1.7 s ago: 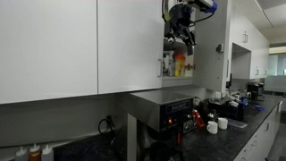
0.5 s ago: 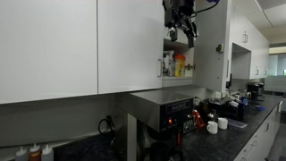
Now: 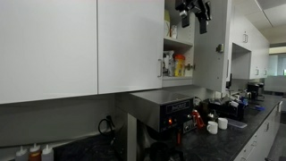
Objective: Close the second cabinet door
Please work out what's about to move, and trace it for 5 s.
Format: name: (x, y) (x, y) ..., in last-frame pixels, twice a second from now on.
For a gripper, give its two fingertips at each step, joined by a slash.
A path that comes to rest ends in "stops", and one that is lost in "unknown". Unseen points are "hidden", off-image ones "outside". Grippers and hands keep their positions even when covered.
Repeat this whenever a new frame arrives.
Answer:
gripper: (201, 33)/(185, 27) (221, 24)/(204, 22) (239, 15)/(221, 15) (257, 13)/(236, 15) (268, 12)/(245, 15) (261, 17)/(240, 20) (261, 17)/(240, 20) (259, 18)/(238, 20) (256, 20)/(238, 23) (253, 26)/(236, 28) (247, 32)/(230, 34)

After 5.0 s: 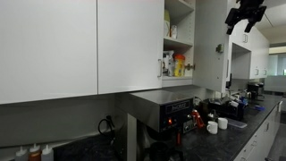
white cabinet door: (211, 45) (211, 45) (211, 45) (208, 45) (205, 45) (202, 45) (199, 45) (195, 44) (191, 44) (187, 44) (185, 43)
gripper: (247, 32)/(230, 34) (237, 36)/(221, 38) (230, 37)/(215, 39) (223, 35)/(209, 37) (217, 34)/(204, 35) (211, 32)/(199, 34) (205, 33)/(193, 34) (200, 34)/(189, 36) (195, 38)/(184, 39) (195, 38)/(184, 39) (188, 40)/(178, 41)

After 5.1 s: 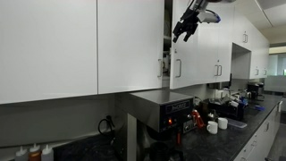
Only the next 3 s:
gripper: (185, 41)/(175, 42) (176, 43)/(167, 45) (171, 45)/(163, 47) (177, 49)/(168, 49) (197, 44)/(189, 45) (219, 57)/(210, 57) (224, 63)/(214, 61)

